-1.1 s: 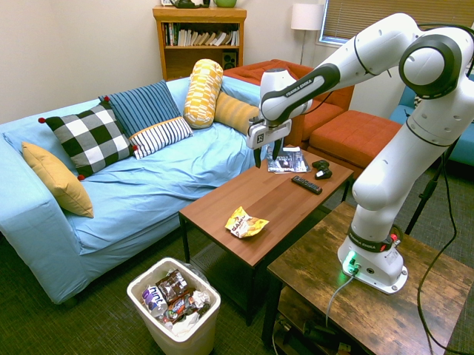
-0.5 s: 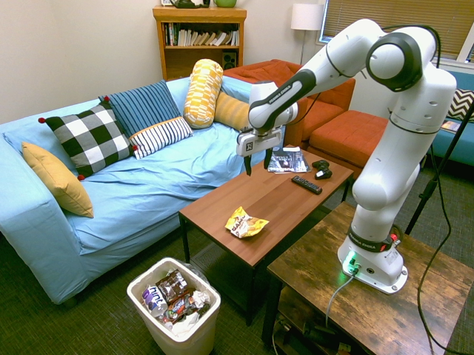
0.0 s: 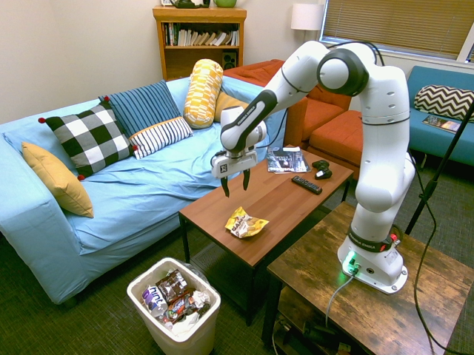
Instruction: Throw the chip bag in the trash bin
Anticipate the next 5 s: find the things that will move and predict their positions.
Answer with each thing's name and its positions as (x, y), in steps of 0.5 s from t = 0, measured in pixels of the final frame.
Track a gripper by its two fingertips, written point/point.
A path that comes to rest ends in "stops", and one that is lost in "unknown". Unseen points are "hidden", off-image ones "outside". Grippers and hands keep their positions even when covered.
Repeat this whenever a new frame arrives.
yellow chip bag: (245, 223) (245, 223) (245, 224) (246, 225) (247, 225) (251, 221) (248, 215) (230, 209) (213, 202) (185, 237) (183, 256)
robot gripper: (228, 197)/(245, 190) (225, 211)/(243, 205) (227, 215)/(244, 210) (228, 219)/(245, 213) (231, 220)/(244, 216) (235, 219)/(241, 216) (229, 214)/(232, 213) (210, 206)/(212, 205) (191, 198)/(193, 197) (162, 238)/(164, 236) (159, 259)/(161, 257)

